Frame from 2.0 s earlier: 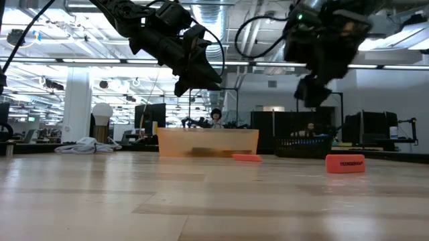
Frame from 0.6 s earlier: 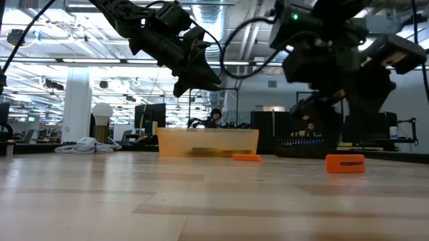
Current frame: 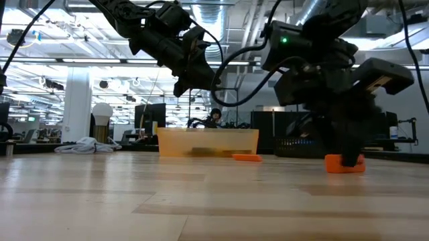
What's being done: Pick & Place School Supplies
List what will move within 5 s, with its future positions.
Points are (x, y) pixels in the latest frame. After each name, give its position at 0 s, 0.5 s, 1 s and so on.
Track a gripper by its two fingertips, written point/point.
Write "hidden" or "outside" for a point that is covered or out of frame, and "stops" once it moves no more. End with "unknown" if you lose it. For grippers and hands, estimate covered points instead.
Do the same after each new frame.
orange eraser with black lettering: (345, 163) (326, 151) (398, 62) hidden hidden hidden hidden hidden hidden hidden hidden
robot's left gripper: (217, 89)/(220, 83) (217, 89)/(219, 83) (217, 89)/(219, 83) (217, 88)/(219, 83) (217, 89)/(220, 83) (220, 82)/(221, 76) (225, 82)/(226, 75) (232, 128)/(233, 127) (246, 120)/(246, 120) (251, 136)/(251, 136) (253, 139)/(253, 139)
robot's right gripper: (354, 169)/(341, 174) (325, 153)/(323, 155) (385, 64)/(383, 66) outside outside outside outside (401, 28)/(397, 46) (394, 30)/(390, 47) (411, 23)/(405, 42) (413, 26)/(406, 45)

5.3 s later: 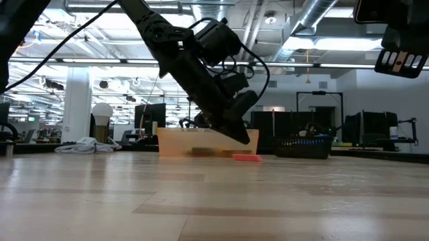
robot's left gripper: (247, 141)/(247, 141) (246, 155)/(246, 155) (252, 144)/(252, 144) (248, 145)/(248, 145) (249, 156)/(249, 156) (249, 160)/(249, 160) (240, 174)/(240, 174) (241, 159)/(241, 159) (240, 150)/(240, 150) (244, 146)/(244, 146) (242, 152)/(242, 152)
robot's right gripper: (413, 26)/(406, 45) (413, 26)/(406, 45) (413, 26)/(405, 45) (413, 27)/(405, 45) (414, 28)/(405, 46) (415, 29)/(406, 47) (416, 31)/(407, 49) (417, 32)/(407, 50) (405, 37)/(396, 53) stops

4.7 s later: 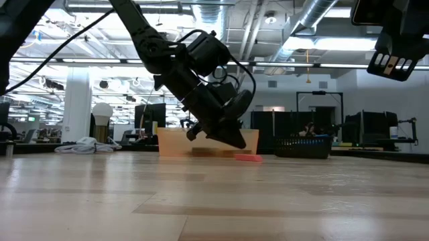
orange-pink eraser: (248, 157) (248, 157) (248, 157) (249, 157) (249, 157) (252, 156) (256, 158) stops
robot's left gripper: (243, 147)/(243, 147) (236, 159)/(236, 159) (250, 135)/(250, 135) (242, 151)/(242, 151) (241, 155)/(241, 155) (240, 170)/(240, 170) (235, 177)/(235, 177) (246, 93)/(246, 93) (214, 24)/(214, 24) (191, 33)/(191, 33) (191, 33)/(191, 33)
robot's right gripper: (405, 36)/(397, 53) (404, 36)/(396, 53) (403, 34)/(395, 51) (401, 33)/(393, 50) (401, 33)/(393, 50) (401, 32)/(393, 50) (406, 31)/(397, 48) (330, 102)/(329, 104) (271, 138)/(271, 138) (261, 140)/(261, 140) (260, 148)/(260, 148)

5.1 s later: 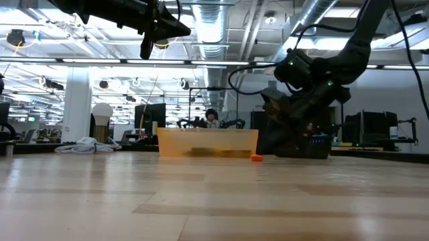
robot's right gripper: (259, 152)/(259, 152) (256, 154)/(256, 154) (264, 159)/(264, 159) (270, 163)/(270, 163) (272, 164)/(272, 164) (288, 150)/(288, 150) (288, 59)/(287, 67) (283, 94)/(276, 103) (269, 109)/(261, 116) (267, 128)/(259, 134) (262, 129)/(255, 135)

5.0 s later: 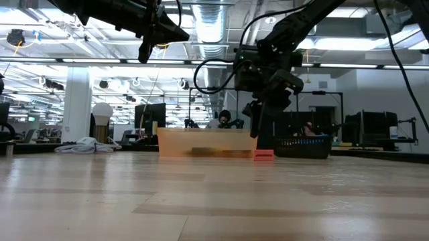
translucent orange plastic bin: (208, 143) (208, 143) (205, 143) (204, 143) (204, 143) (203, 143) (202, 143) (201, 143) stops
robot's right gripper: (262, 129)/(255, 135) (265, 136)/(259, 141) (266, 147)/(260, 152) (264, 149)/(259, 153) (265, 149)/(260, 154) (269, 151)/(264, 155) (271, 153)/(266, 157) (277, 162)/(277, 162) (277, 137)/(276, 138) (278, 148)/(271, 154) (274, 169)/(273, 170)

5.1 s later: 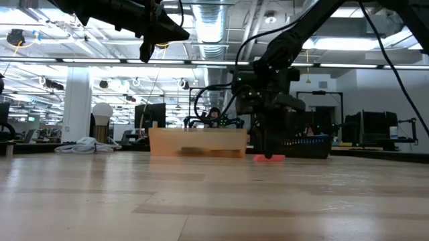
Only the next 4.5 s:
orange-pink eraser: (269, 158) (293, 148) (292, 160) (292, 160) (292, 160) (292, 160) (291, 160) (289, 160) stops
robot's left gripper: (189, 38)/(189, 38) (191, 33)/(191, 33) (193, 27)/(193, 27) (242, 45)/(242, 45) (227, 61)/(227, 61) (220, 67)/(220, 67) stops
robot's right gripper: (273, 168)/(272, 169) (295, 131)/(295, 131) (318, 76)/(318, 76) (294, 79)/(294, 79) (298, 141)/(298, 141) (289, 155)/(289, 155) (301, 154)/(301, 154) (293, 142)/(293, 142) (291, 150)/(291, 150) (297, 156)/(297, 156)

